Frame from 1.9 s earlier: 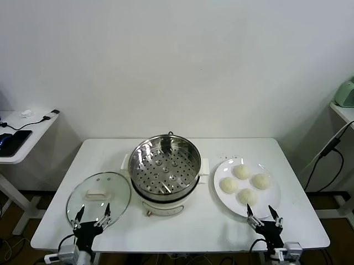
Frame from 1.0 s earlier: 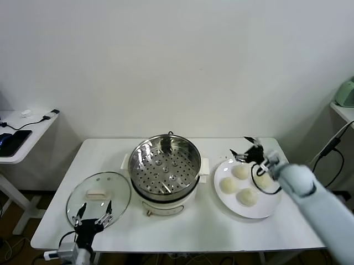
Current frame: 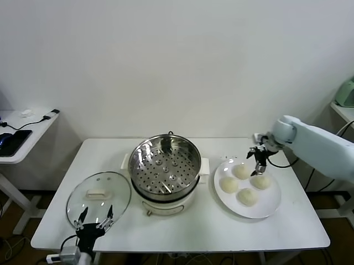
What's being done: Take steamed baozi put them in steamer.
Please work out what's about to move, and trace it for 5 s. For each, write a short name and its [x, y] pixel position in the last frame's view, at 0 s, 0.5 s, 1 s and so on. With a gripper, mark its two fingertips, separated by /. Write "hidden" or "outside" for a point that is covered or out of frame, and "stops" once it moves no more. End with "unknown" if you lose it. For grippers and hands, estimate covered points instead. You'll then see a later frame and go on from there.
white steamed baozi: [242, 172] [242, 172] [241, 171] [239, 158] [202, 139] [180, 145] [170, 153] [168, 153] stops
robot's left gripper: [87, 206]/[110, 204] [88, 207]/[112, 206] [88, 209]/[112, 207] [90, 208]/[114, 206] [93, 205]/[117, 204] stops
robot's right gripper: [246, 162]/[250, 179] [243, 163]/[245, 179] [241, 165]/[242, 178] [236, 148]/[238, 160] [186, 133]/[195, 144] [167, 149]/[180, 154] [164, 152]/[177, 155] [159, 150]/[178, 155] [179, 131]/[198, 142] [229, 151]/[239, 170] [235, 169]/[241, 188]

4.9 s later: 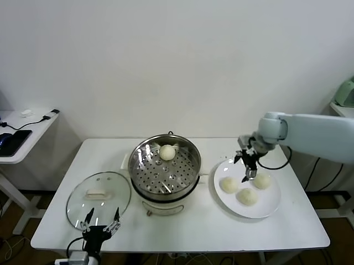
white steamed baozi: [229, 185] [229, 185] [229, 184] [228, 174] [215, 161] [182, 163] [150, 165] [149, 166] stops
robot's right gripper: [236, 168]/[242, 186] [232, 175]/[235, 193] [229, 178]/[231, 193] [230, 169]/[232, 182] [202, 136]/[204, 150] [163, 148]/[164, 162] [150, 159]/[151, 172] [147, 159]/[147, 177] [161, 145]/[164, 164] [224, 146]/[229, 165] [250, 172]/[255, 192]

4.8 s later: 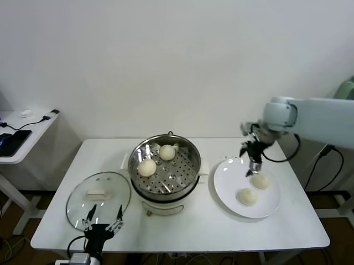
white steamed baozi: [248, 197] [248, 197] [248, 197] [248, 196] [236, 192] [206, 185] [176, 178] [168, 178] [165, 181] [163, 183] [162, 184]
robot's right gripper: [245, 163]/[251, 183] [252, 181]/[256, 201] [250, 188]/[254, 207] [247, 190]/[250, 206] [243, 173]/[248, 188] [197, 143]/[208, 157] [163, 172]/[181, 177] [156, 185]/[174, 187] [152, 181]/[174, 184] [174, 152]/[196, 162] [241, 144]/[252, 162]

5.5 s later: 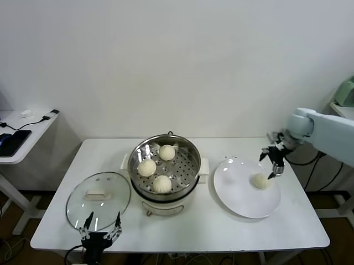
white steamed baozi: [261, 181] [261, 181] [261, 180] [258, 174] [236, 156] [195, 153] [187, 162] [182, 168] stops
robot's left gripper: [92, 210]/[118, 210] [93, 212]/[118, 211] [92, 212]/[118, 211] [92, 211]/[118, 210] [93, 206]/[119, 206] [94, 204]/[120, 204] [94, 204]/[120, 204] [93, 204]/[118, 204] [93, 204]/[119, 204] [89, 200]/[115, 198] [89, 199]/[114, 198]
robot's right gripper: [262, 164]/[270, 182] [263, 171]/[269, 189] [261, 173]/[265, 188] [260, 168]/[264, 182] [233, 144]/[237, 159] [190, 148]/[193, 164] [185, 159]/[187, 174] [182, 160]/[184, 178] [182, 141]/[182, 161] [203, 104]/[193, 122] [239, 116]/[222, 128]

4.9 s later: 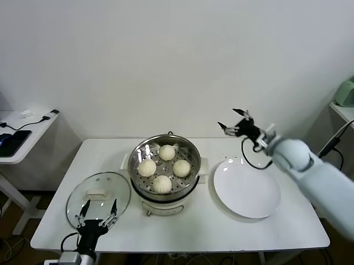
glass lid with white handle: [98, 201] [98, 201] [98, 201] [98, 201] [98, 201] [98, 201] [98, 201] [94, 199] [84, 188] [92, 170] [127, 162]
robot's left gripper: [89, 198]/[114, 197] [83, 198]/[109, 197] [66, 189]/[93, 193] [77, 190]/[92, 200] [81, 187]/[91, 198] [87, 180]/[95, 191] [92, 182]/[96, 189] [91, 187]/[92, 188] [75, 175]/[76, 176] [77, 149]/[78, 150] [120, 144]/[121, 145]
robot's right gripper: [235, 113]/[219, 126] [257, 157]/[238, 163] [262, 184]/[242, 185] [262, 189]/[241, 190] [263, 191]/[242, 191] [263, 191]/[243, 191] [261, 190]/[240, 190] [258, 187]/[238, 188] [257, 185]/[237, 186] [257, 187]/[236, 188] [259, 188]/[238, 190]

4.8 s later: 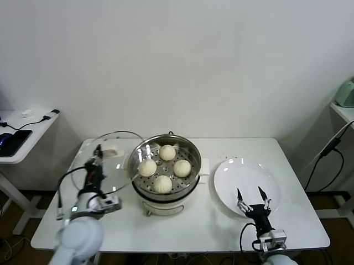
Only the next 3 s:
glass lid with white handle: [108, 162] [149, 161] [156, 162] [163, 163] stops
robot's left gripper: [99, 144]/[100, 145] [141, 143]/[141, 144] [162, 143]/[162, 145] [160, 145]/[160, 147] [161, 146]/[162, 150] [159, 142]/[165, 155] [127, 141]/[150, 152]
robot's right gripper: [257, 188]/[236, 190] [262, 189]/[240, 191] [266, 191]/[244, 192] [268, 190]/[246, 190] [267, 189]/[245, 190] [263, 188]/[241, 189] [262, 188]/[240, 188]

